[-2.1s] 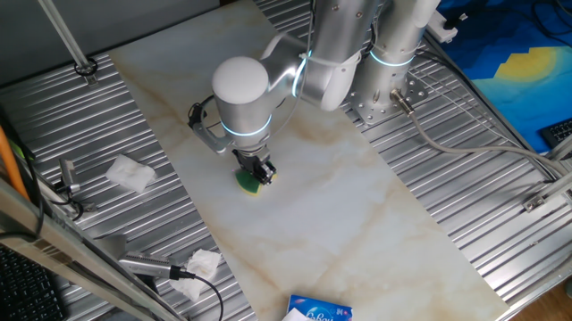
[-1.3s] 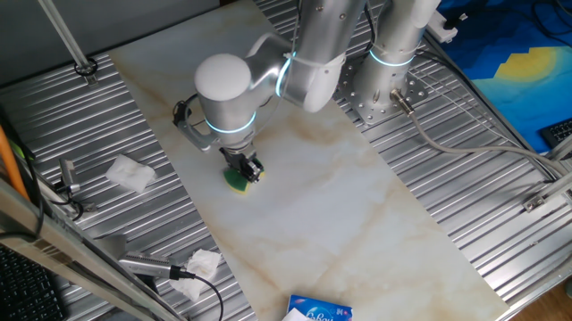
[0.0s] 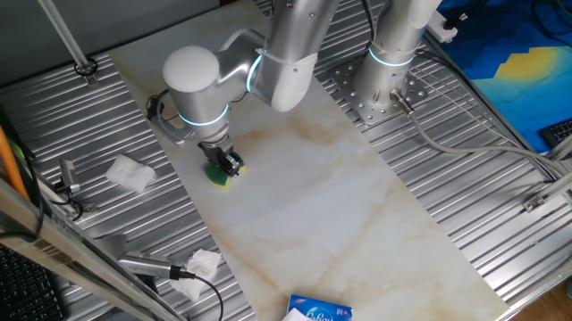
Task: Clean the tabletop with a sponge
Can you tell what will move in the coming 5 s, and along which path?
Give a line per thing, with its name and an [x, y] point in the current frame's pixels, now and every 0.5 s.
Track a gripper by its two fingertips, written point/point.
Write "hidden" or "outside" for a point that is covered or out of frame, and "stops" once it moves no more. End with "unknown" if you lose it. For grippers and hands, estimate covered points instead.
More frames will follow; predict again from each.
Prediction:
green and yellow sponge: [224, 171] [218, 173] [213, 171] [210, 170] [209, 172] [210, 176] [215, 181] [221, 188] [226, 193] [234, 201] [234, 198]
gripper: [230, 174]/[220, 166] [225, 176]/[215, 167] [218, 174]/[208, 166] [216, 173]/[205, 165] [215, 174]/[205, 166] [216, 179]/[206, 170] [221, 187]/[212, 177] [227, 193]/[218, 183] [232, 199]/[223, 189] [240, 208]/[231, 197] [241, 206]/[233, 195]

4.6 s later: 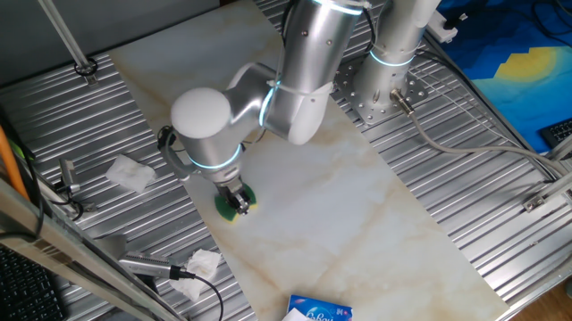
green and yellow sponge: [236, 202] [233, 197] [229, 186] [223, 180] [217, 175] [213, 171] [209, 168] [216, 166] [225, 165] [232, 166] [243, 165]
gripper: [240, 208]/[231, 197] [241, 205]/[232, 195] [236, 194]/[226, 184] [229, 184]/[220, 175] [222, 176]/[212, 168] [216, 173]/[206, 164] [215, 172]/[205, 164] [221, 172]/[211, 164] [229, 171]/[220, 162] [236, 170]/[226, 161] [247, 168]/[237, 160]

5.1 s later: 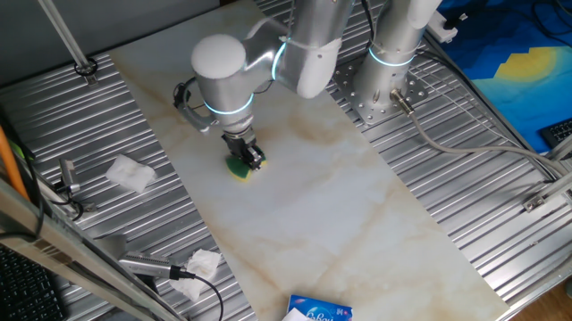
green and yellow sponge: [246, 165] [255, 163] [259, 167] [264, 171] [266, 180] [269, 185] [259, 193] [253, 189] [246, 182] [235, 177] [228, 171]
gripper: [251, 168]/[242, 159] [261, 167]/[252, 158] [269, 167]/[260, 158] [270, 175]/[261, 166] [271, 183]/[263, 173] [273, 189]/[265, 179] [265, 197]/[256, 187] [257, 194]/[249, 184] [250, 187]/[241, 178] [242, 181]/[232, 172] [234, 173]/[224, 165]

